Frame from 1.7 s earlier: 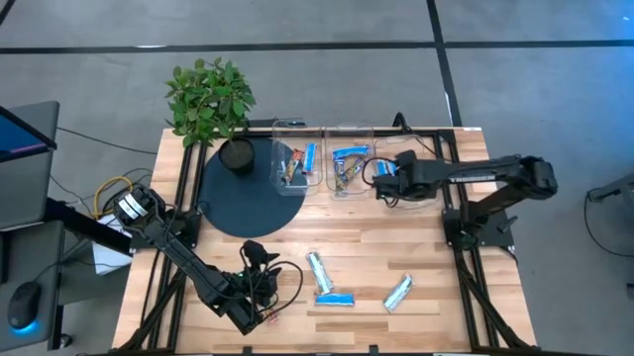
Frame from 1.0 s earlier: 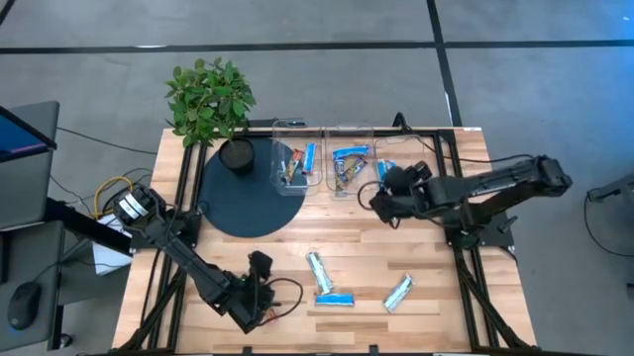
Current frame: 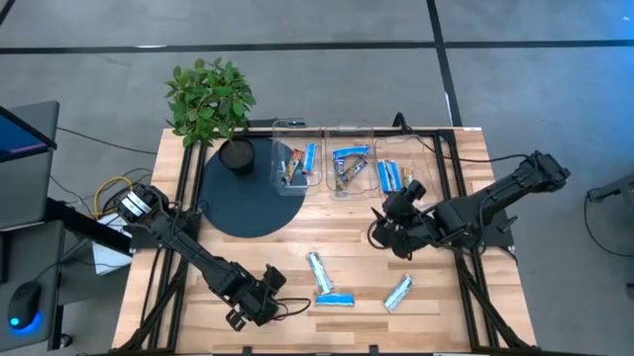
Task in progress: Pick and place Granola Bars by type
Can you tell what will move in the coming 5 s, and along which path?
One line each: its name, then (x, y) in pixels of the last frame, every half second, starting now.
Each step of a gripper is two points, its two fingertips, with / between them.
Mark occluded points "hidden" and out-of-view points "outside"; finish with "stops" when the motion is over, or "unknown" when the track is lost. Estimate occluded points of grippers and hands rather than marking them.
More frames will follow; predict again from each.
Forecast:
robot's left gripper: (271, 303)/(263, 312) (274, 304)/(265, 312) (282, 287)/(276, 297) (286, 273)/(281, 284) (288, 279)/(283, 289) (288, 276)/(282, 286) (284, 275)/(278, 284) (282, 269)/(277, 279) (283, 266)/(276, 279) (279, 271)/(276, 278) (288, 254)/(285, 261)
robot's right gripper: (372, 208)/(383, 193) (373, 228)/(382, 211) (375, 234)/(385, 217) (375, 240)/(384, 222) (373, 244)/(381, 226) stops

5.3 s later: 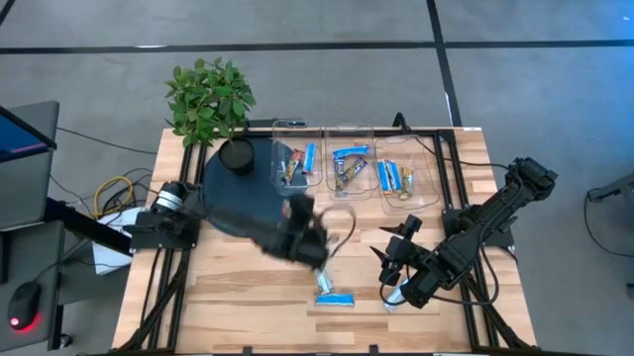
blue granola bar with orange end: (296, 218) hidden hidden hidden hidden (295, 145) stops
robot's left gripper: (309, 210)/(308, 217) (314, 145)/(318, 151) (309, 137)/(313, 142) (306, 136)/(313, 144) (311, 163)/(315, 173) (319, 219)/(318, 231) (316, 266)/(313, 278) (319, 274)/(316, 286) (317, 279)/(314, 292) (310, 285)/(308, 297) (290, 274)/(290, 285)
robot's right gripper: (371, 246)/(379, 228) (371, 247)/(379, 229) (372, 247)/(379, 229) (372, 248)/(379, 230) (374, 253)/(381, 235) (389, 289)/(390, 269) (397, 307)/(396, 288) (400, 304)/(398, 285) (396, 297)/(395, 279) (387, 298)/(387, 280) (386, 297)/(390, 282)

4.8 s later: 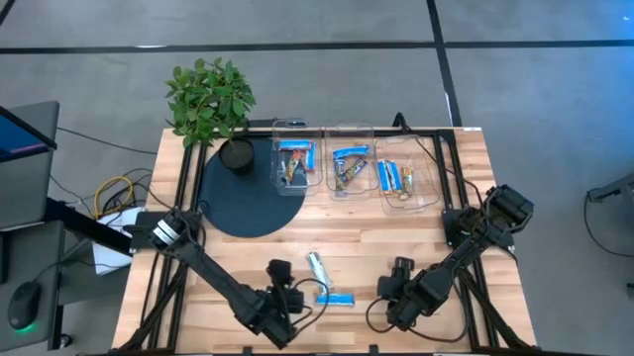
silver and blue granola bar: hidden hidden hidden (378, 257) (381, 224) (390, 181) (395, 172) (395, 176) stops
robot's left gripper: (294, 278)/(294, 290) (286, 265)/(287, 276) (288, 260)/(289, 271) (288, 260)/(289, 271) (288, 260)/(289, 271) (287, 261)/(288, 272) (287, 261)/(288, 272) (289, 262)/(290, 272) (304, 262)/(301, 271) (307, 256)/(303, 264) (303, 256)/(300, 265)
robot's right gripper: (387, 298)/(389, 281) (385, 292)/(387, 283) (380, 283)/(382, 276) (375, 271)/(376, 265) (380, 218)/(385, 213) (391, 177)/(397, 174) (401, 168)/(408, 164) (391, 176)/(403, 168) (381, 214)/(390, 203) (369, 285)/(373, 270) (347, 311)/(345, 297)

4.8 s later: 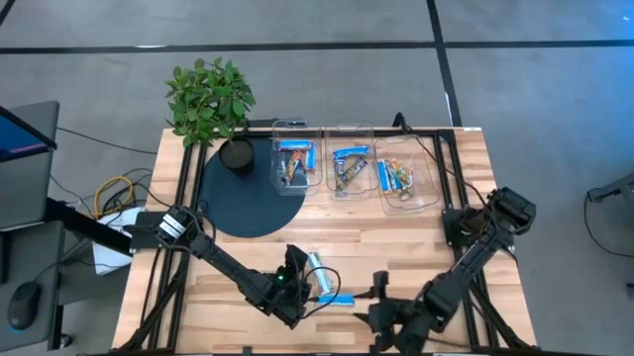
blue granola bar: (335, 299) (335, 299) (335, 299) (335, 299) (335, 299) (334, 299) (333, 300) (331, 301) (330, 303) (333, 292) (333, 240)
robot's left gripper: (306, 257)/(302, 265) (290, 256)/(288, 266) (291, 274)/(290, 284) (320, 306)/(317, 317) (334, 297)/(331, 310) (333, 292)/(330, 304) (328, 295)/(325, 309) (323, 294)/(320, 306) (320, 296)/(319, 301) (325, 299)/(324, 304) (324, 232)/(325, 236)
robot's right gripper: (353, 312)/(353, 296) (339, 309)/(337, 295) (340, 305)/(338, 291) (345, 307)/(343, 295) (358, 307)/(357, 295) (365, 302)/(365, 290) stops

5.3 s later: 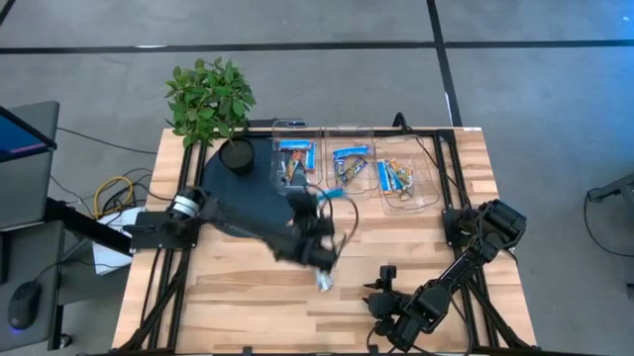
blue granola bar: (328, 196) (300, 151) (297, 154) stops
robot's left gripper: (315, 194)/(316, 197) (287, 156)/(289, 159) (282, 147)/(286, 155) (292, 154)/(294, 162) (289, 200)/(292, 209) (268, 260)/(274, 269) (262, 269)/(267, 279) stops
robot's right gripper: (363, 297)/(364, 286) (363, 297)/(364, 286) (363, 297)/(364, 285) (360, 292)/(361, 280) (346, 279)/(349, 267) (320, 275)/(326, 260) (315, 269)/(322, 254) (315, 271)/(322, 256) stops

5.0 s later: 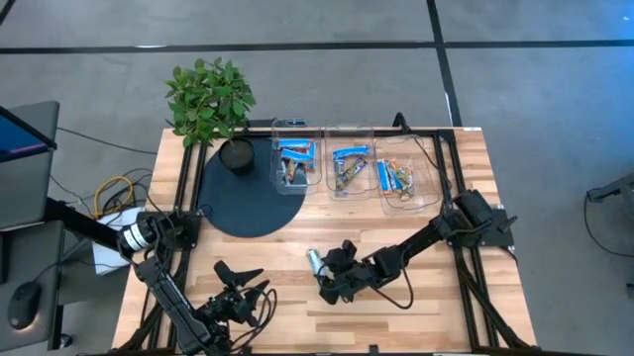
robot's right gripper: (314, 275)/(321, 260) (315, 279)/(322, 263) (311, 279)/(317, 263) (303, 273)/(310, 256) (296, 281)/(301, 264) (311, 269)/(320, 255) (313, 268)/(323, 254) (311, 271)/(320, 257) (313, 271)/(321, 257) (314, 274)/(317, 265) (316, 272)/(319, 264)

